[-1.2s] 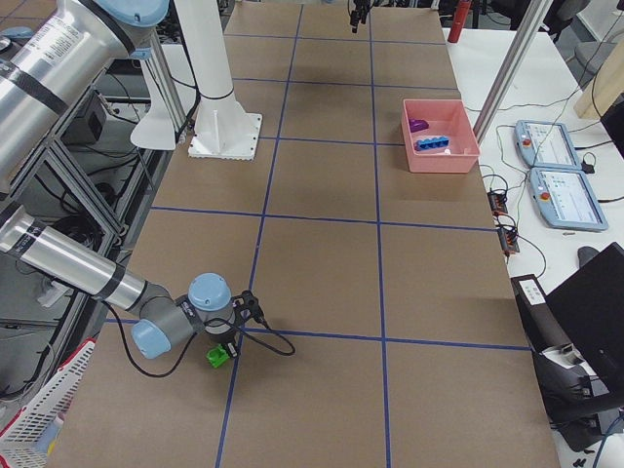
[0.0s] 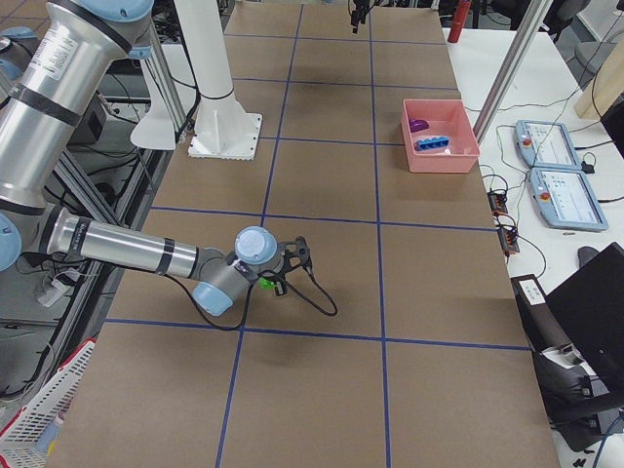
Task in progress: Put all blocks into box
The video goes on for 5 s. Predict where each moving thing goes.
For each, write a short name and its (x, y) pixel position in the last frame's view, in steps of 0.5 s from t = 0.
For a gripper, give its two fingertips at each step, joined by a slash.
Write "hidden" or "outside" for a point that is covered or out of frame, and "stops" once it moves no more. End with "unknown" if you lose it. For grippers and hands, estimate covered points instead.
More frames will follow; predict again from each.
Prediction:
green block: (268, 281) (306, 238) (339, 197) (360, 162) (381, 127) (408, 108) (422, 110) (423, 118) (419, 129) stops
robot's left gripper: (361, 24)/(354, 33) (358, 22)/(351, 31) (360, 3)/(354, 12) outside stops
robot's right gripper: (281, 271)/(284, 281) (322, 227)/(323, 238) (352, 191)/(353, 201) (372, 152)/(372, 161) (390, 122)/(391, 129) (417, 104)/(418, 110) (432, 105)/(434, 111) (431, 109)/(433, 114) (426, 105)/(432, 116) (425, 100)/(432, 113) (426, 84)/(432, 98)

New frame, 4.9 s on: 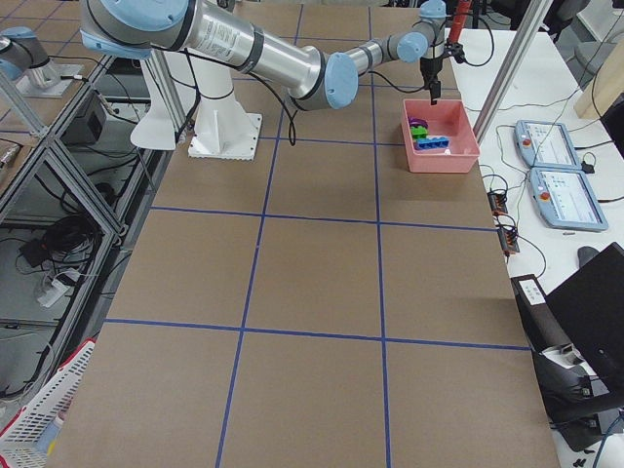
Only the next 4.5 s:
robot's right gripper: (427, 90)/(433, 104) (425, 70)/(431, 80) (428, 70)/(435, 77) (428, 89)/(439, 97) (422, 152)/(439, 169) (396, 243)/(415, 269) (347, 311)/(357, 346) (334, 322)/(341, 359) (327, 326)/(332, 363) (319, 325)/(324, 362)

